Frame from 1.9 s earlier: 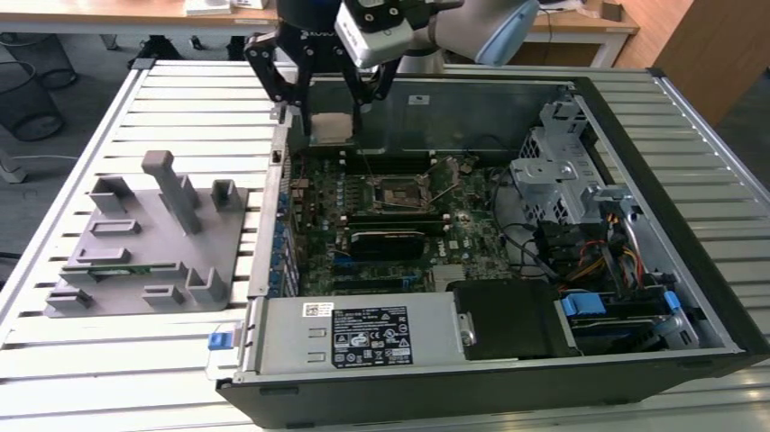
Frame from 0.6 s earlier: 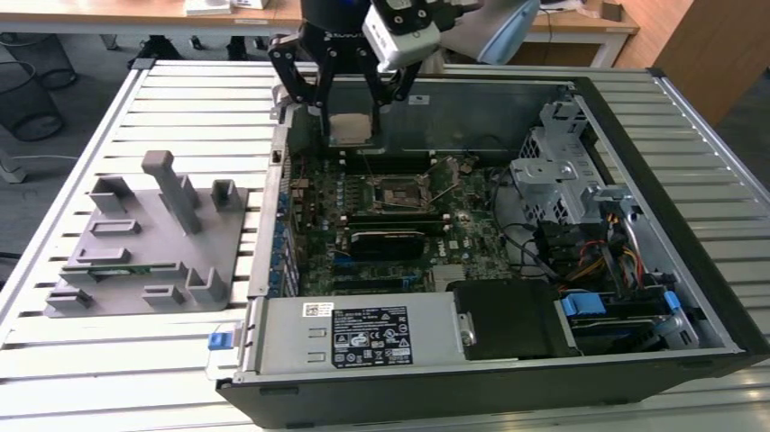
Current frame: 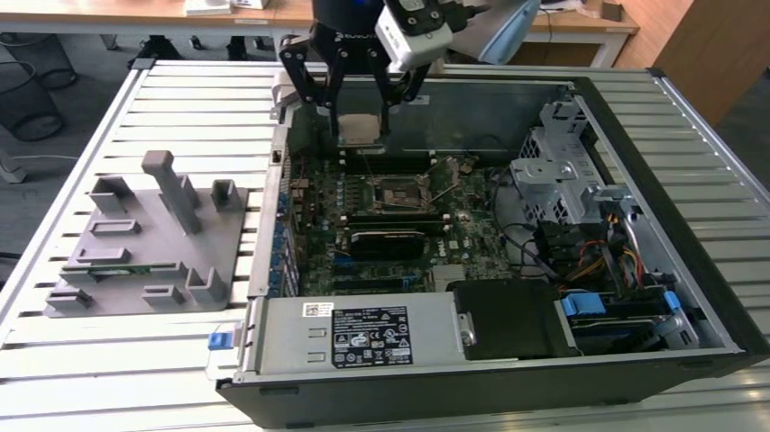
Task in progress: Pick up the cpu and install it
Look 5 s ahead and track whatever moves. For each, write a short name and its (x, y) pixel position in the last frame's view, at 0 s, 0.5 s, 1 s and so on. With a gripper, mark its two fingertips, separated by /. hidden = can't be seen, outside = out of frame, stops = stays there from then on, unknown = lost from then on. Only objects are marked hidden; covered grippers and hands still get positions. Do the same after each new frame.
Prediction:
square silver CPU: (359, 130) (364, 127) (374, 126) (389, 126) (402, 126) (415, 126) (421, 126) (427, 126) stops
gripper: (379, 138)/(339, 139) (383, 135)/(344, 136) (392, 133)/(353, 135) (408, 133)/(370, 135) (424, 134)/(385, 135) (431, 134)/(393, 135) (436, 134)/(397, 135) (444, 134)/(406, 135) (448, 133)/(410, 135) stops

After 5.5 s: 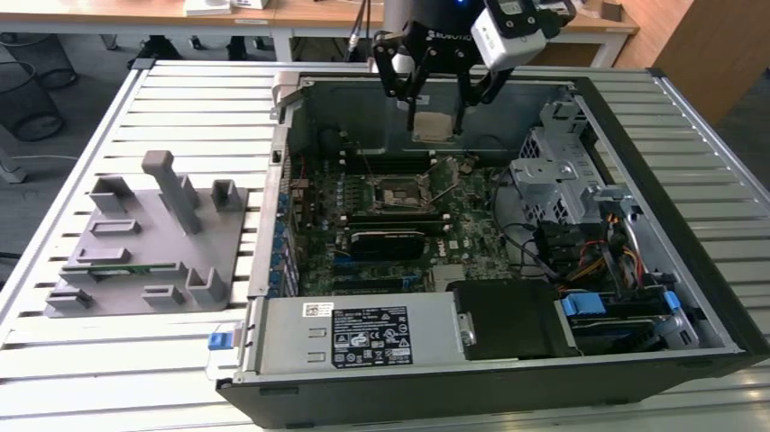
gripper: (450, 136)/(412, 133) (450, 138)/(412, 133) (449, 140)/(411, 133) (449, 142)/(411, 132) (448, 144)/(412, 132) (447, 146)/(412, 132) (445, 147)/(412, 132) stops

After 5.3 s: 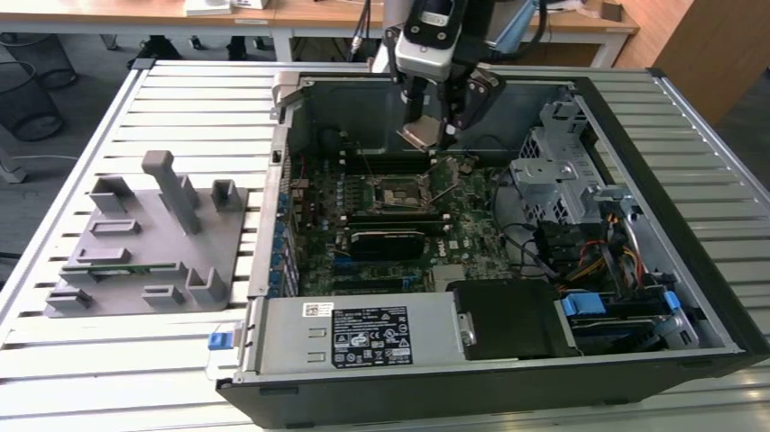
gripper: (441, 151)/(414, 132) (440, 152)/(414, 131) (439, 153)/(415, 131) (438, 153)/(415, 132) (436, 154)/(416, 132) (435, 155)/(417, 132) (433, 157)/(418, 133) (434, 158)/(420, 134) (434, 160)/(422, 136) (431, 164)/(422, 139) (429, 164)/(421, 140)

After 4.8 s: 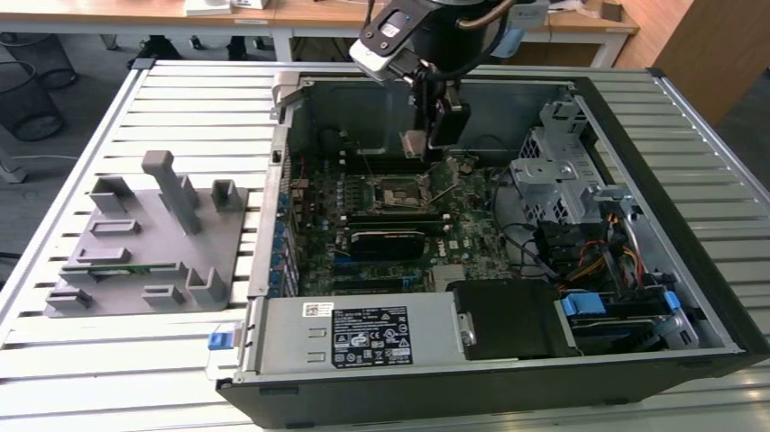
square silver CPU: (419, 144) (418, 144) (417, 145) (416, 146) (415, 149) (413, 151) (411, 153) (409, 154) (407, 155) stops
gripper: (430, 165)/(422, 141) (428, 164)/(420, 140) (426, 165)/(419, 141) (425, 166)/(418, 143) (424, 168)/(417, 145) (421, 171)/(415, 148) (420, 173)/(414, 150) (418, 173)/(412, 150) (413, 174)/(408, 152) stops

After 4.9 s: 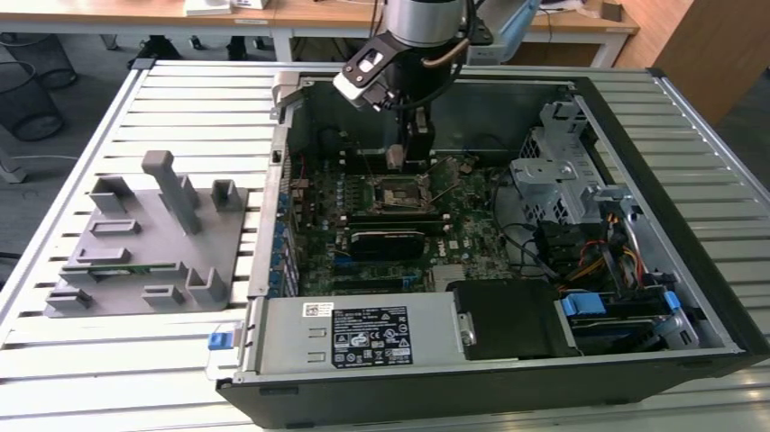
square silver CPU: (403, 157) (402, 161) (402, 164) (402, 167) (402, 170) (401, 174) (401, 176) (401, 178) stops
gripper: (408, 176)/(404, 154) (408, 180)/(404, 158) (408, 184)/(403, 162) (407, 188)/(402, 166) (406, 191)/(401, 169) (406, 194)/(401, 173) (405, 196)/(401, 175) (404, 197)/(400, 176) stops

